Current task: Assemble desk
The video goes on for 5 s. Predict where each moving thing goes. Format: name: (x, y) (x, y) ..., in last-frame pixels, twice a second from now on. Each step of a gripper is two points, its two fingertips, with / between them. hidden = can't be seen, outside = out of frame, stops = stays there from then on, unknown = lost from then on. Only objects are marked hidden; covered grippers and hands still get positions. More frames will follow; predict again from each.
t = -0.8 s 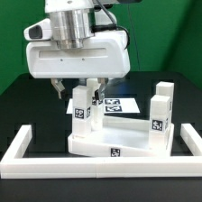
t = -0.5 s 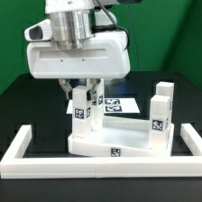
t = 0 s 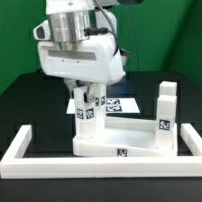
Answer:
white desk leg: (85, 113) (102, 117) (103, 119) (103, 120) (103, 120) (103, 122) (104, 123) (105, 124) (103, 125) stops
white desk top with three attached legs: (129, 130) (144, 131) (145, 132) (145, 133) (145, 133) (144, 133) stops
gripper: (76, 99)/(87, 101) (96, 102)/(98, 107) (105, 105)/(102, 109) (103, 102)/(111, 111) (95, 104)/(117, 110) (92, 107)/(124, 110) (100, 108)/(112, 110) (110, 109)/(113, 113) (112, 109)/(110, 117) (101, 108)/(119, 114) (91, 110)/(120, 113)

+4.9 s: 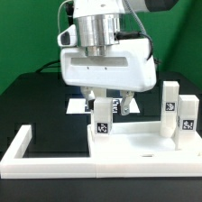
white desk leg: (103, 125) (101, 125) (99, 125) (100, 125) (104, 126) stops
gripper: (95, 109)/(121, 114) (79, 112)/(112, 112) (89, 112)/(102, 113) (96, 112)/(101, 115) (105, 112)/(102, 116) (99, 109)/(111, 114) (87, 111)/(115, 113) (89, 115)/(107, 116) (93, 114)/(102, 117) (100, 114)/(97, 118) (101, 112)/(95, 119)

